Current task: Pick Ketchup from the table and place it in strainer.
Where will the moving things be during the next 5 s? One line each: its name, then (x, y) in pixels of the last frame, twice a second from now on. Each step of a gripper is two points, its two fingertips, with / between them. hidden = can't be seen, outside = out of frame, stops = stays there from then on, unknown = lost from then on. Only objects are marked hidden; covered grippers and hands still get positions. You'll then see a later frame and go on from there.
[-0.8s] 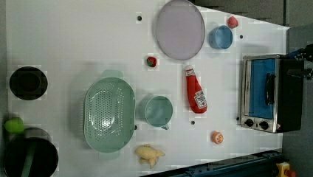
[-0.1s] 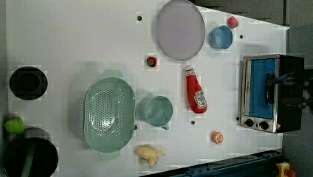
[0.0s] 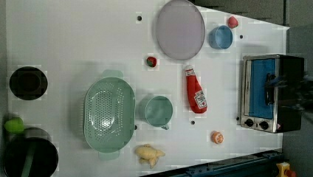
red ketchup bottle: (196, 92) (196, 92) (196, 92) (196, 91) (194, 87) (198, 86) (225, 86) (231, 84) (177, 103) (145, 107) (119, 110)
robot gripper: (280, 103)/(266, 85) (240, 99)/(237, 91) (206, 98)/(213, 97) (192, 102)/(203, 100) (190, 96)/(202, 95) (194, 97)/(205, 96) (218, 98)/(232, 99) (225, 98)/(238, 103) (170, 119)/(184, 122) (137, 120)/(151, 122) (115, 122)/(125, 123)

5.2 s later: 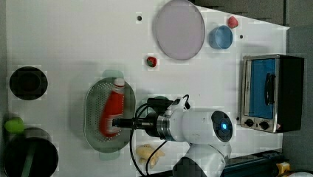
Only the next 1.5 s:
red ketchup bottle: (112, 111) (107, 115) stops
robot gripper: (112, 123)/(120, 123) (133, 97)/(139, 98) outside outside

